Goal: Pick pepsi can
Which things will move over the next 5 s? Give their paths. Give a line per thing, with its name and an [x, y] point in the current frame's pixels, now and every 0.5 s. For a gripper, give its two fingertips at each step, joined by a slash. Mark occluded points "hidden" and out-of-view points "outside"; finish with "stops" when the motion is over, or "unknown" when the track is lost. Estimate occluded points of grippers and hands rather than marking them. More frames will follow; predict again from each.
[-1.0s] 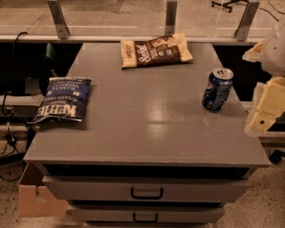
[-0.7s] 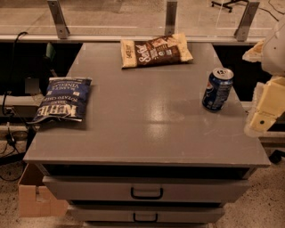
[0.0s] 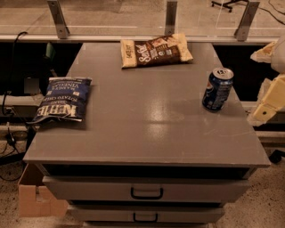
robot gripper: [252, 122]/[252, 57] [246, 113]/[253, 58] [234, 112]/[244, 66] [225, 103]/[232, 70] [232, 83]/[233, 69] [237, 75]/[238, 67] [239, 77]/[238, 66] [241, 86]/[236, 64] [242, 95]/[233, 62] [236, 101]/[227, 67] [232, 101]/[224, 70]

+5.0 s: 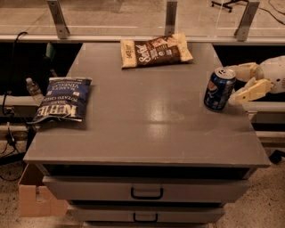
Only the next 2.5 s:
blue Pepsi can: [220, 89] [217, 91] [212, 93] [208, 80] [202, 66] [196, 57]
robot gripper: [232, 101]/[224, 70] [220, 97]/[222, 77] [213, 97]/[217, 81] [209, 83]/[213, 69] [202, 69]/[206, 54] [196, 61]/[201, 45]

